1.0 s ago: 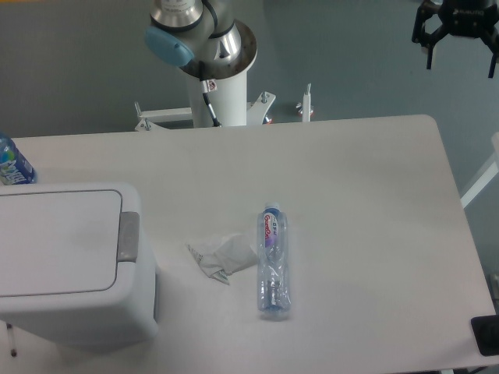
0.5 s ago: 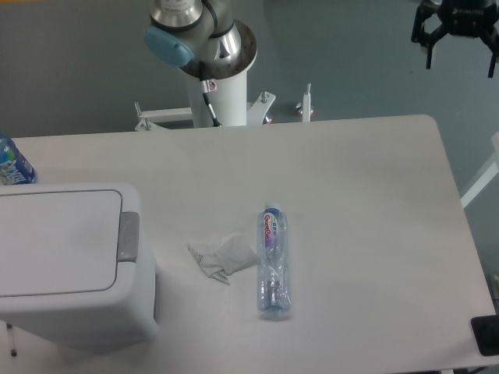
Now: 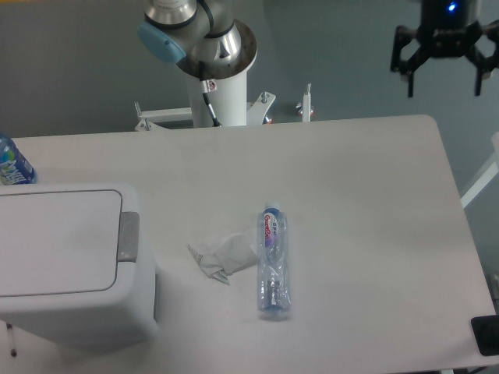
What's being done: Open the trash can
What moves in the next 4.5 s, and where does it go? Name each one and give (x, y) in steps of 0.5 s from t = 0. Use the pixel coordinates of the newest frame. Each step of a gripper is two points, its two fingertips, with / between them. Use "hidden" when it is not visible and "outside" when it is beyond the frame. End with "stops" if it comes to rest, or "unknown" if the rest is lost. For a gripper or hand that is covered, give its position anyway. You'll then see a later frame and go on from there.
gripper: (479, 92)/(415, 94) (406, 140)/(346, 145) (309, 193)/(253, 187) (243, 236)/(185, 226) (204, 258)/(145, 245) (193, 258)/(135, 244) (192, 258)/(134, 245) (191, 258)/(131, 243) (302, 225)/(233, 223) (431, 161)/(362, 172)

